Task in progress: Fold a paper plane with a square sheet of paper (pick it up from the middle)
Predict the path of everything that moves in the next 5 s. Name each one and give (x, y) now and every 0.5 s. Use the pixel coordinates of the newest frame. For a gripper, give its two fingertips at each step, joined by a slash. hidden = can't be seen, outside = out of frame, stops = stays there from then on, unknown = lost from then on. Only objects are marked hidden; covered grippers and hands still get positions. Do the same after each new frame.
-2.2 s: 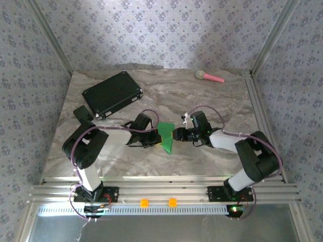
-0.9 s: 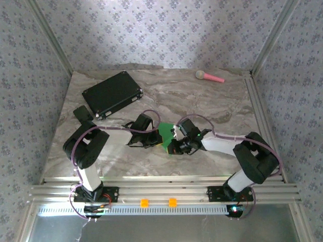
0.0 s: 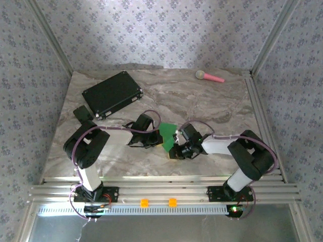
robot's left gripper: (162, 143)/(162, 143) (162, 143)/(162, 143) (162, 142)/(163, 142) (163, 140)/(163, 140) (156, 135)/(156, 135) (163, 134)/(163, 134) (163, 139)/(164, 139) stops
robot's right gripper: (169, 157)/(170, 157) (168, 148)/(168, 149) (168, 151)/(169, 151) (169, 151)/(169, 151) (169, 150)/(169, 150) (171, 150)/(172, 150) (172, 150)/(172, 150) (167, 145)/(167, 145) (167, 144)/(167, 144) (167, 147)/(167, 147) (173, 154)/(174, 154)

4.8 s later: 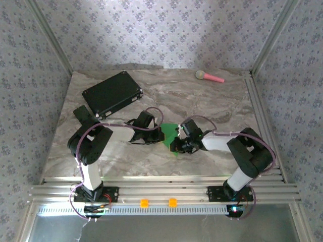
robot's left gripper: (164, 139)/(164, 139) (164, 139)/(164, 139) (157, 141)/(159, 140) (148, 132)/(154, 128) (154, 137)/(158, 135) (157, 136)/(159, 133) (157, 134)/(160, 131) (160, 131)/(163, 128) (162, 130)/(162, 129) (158, 130)/(158, 130) (158, 129)/(158, 129)
robot's right gripper: (170, 150)/(171, 150) (177, 155)/(178, 155) (181, 144)/(185, 144) (177, 139)/(181, 140) (175, 141)/(179, 142) (174, 142)/(178, 143) (172, 144)/(175, 144) (174, 144)/(175, 144) (173, 144)/(175, 144) (175, 137)/(178, 137) (178, 135)/(183, 135)

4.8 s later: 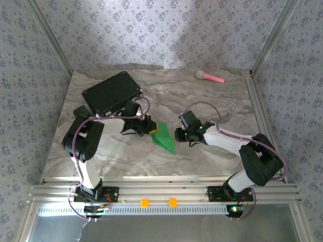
robot's right gripper: (177, 136)/(182, 136) (176, 135)/(181, 134) (168, 146)/(174, 142) (167, 147)/(172, 142) (171, 146)/(174, 143) (170, 146)/(173, 143) (169, 146)/(172, 143) (169, 146)/(172, 143) (169, 146)/(172, 144) (170, 146)/(171, 145) (171, 145)/(172, 144)

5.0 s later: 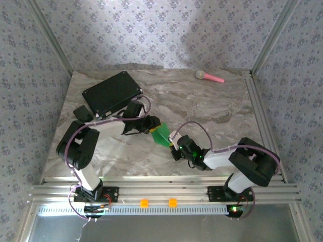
robot's left gripper: (156, 128)/(160, 125) (145, 127)/(150, 123) (146, 127)/(151, 123) (147, 128)/(153, 124) (152, 125)/(158, 119) (155, 127)/(158, 125) (157, 127)/(157, 127) (157, 127)/(157, 127) (153, 128)/(157, 125) (146, 124)/(152, 119) (150, 128)/(150, 127)

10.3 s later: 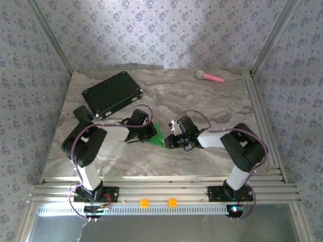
robot's right gripper: (165, 144)/(166, 144) (165, 145)/(168, 145) (163, 138)/(167, 139) (164, 142)/(165, 142) (166, 145)/(166, 145) (166, 147)/(167, 147) (167, 148)/(169, 148) (169, 149)/(170, 149) (170, 150)/(171, 150) (171, 150)/(174, 150) (158, 140)/(159, 140)

